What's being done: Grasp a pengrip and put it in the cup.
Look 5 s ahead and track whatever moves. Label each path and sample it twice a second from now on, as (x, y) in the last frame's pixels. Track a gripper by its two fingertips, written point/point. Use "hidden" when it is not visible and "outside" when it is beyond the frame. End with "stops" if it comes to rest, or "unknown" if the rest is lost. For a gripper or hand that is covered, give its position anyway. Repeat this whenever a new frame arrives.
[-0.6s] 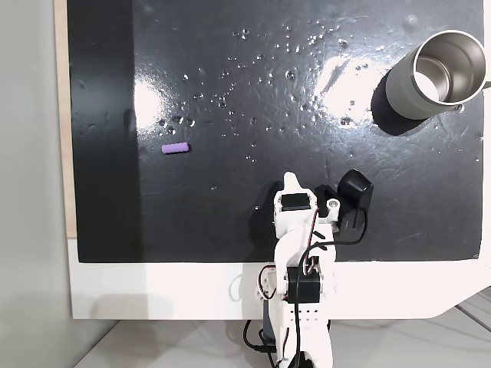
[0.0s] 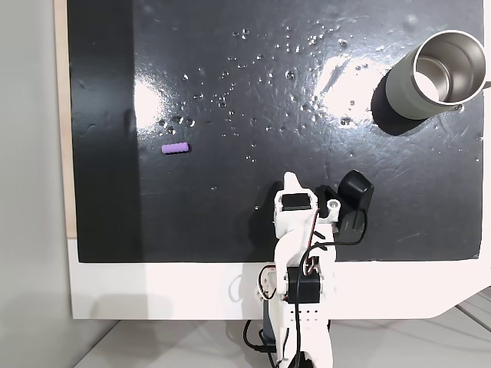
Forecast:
gripper: (295, 174)/(295, 174) (278, 167)/(278, 167) (225, 133)/(225, 133) (200, 125)/(200, 108) (189, 138)/(190, 113) (178, 144)/(177, 120) (180, 152)/(180, 131) (179, 152)/(178, 145) (181, 151)/(180, 150) (270, 121)/(270, 119) (403, 118)/(403, 117)

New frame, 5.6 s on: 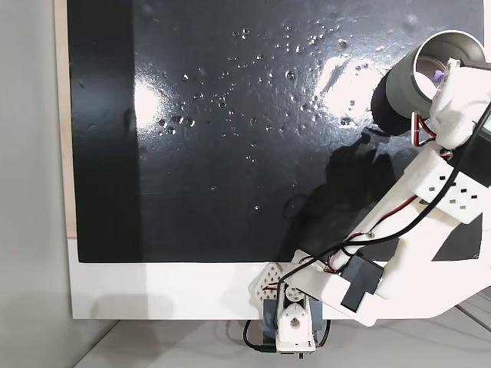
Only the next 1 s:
purple pen grip: (448, 80) (463, 60) (421, 74)
gripper: (458, 74)/(459, 73) (476, 54)/(477, 53) (469, 67)/(489, 22)

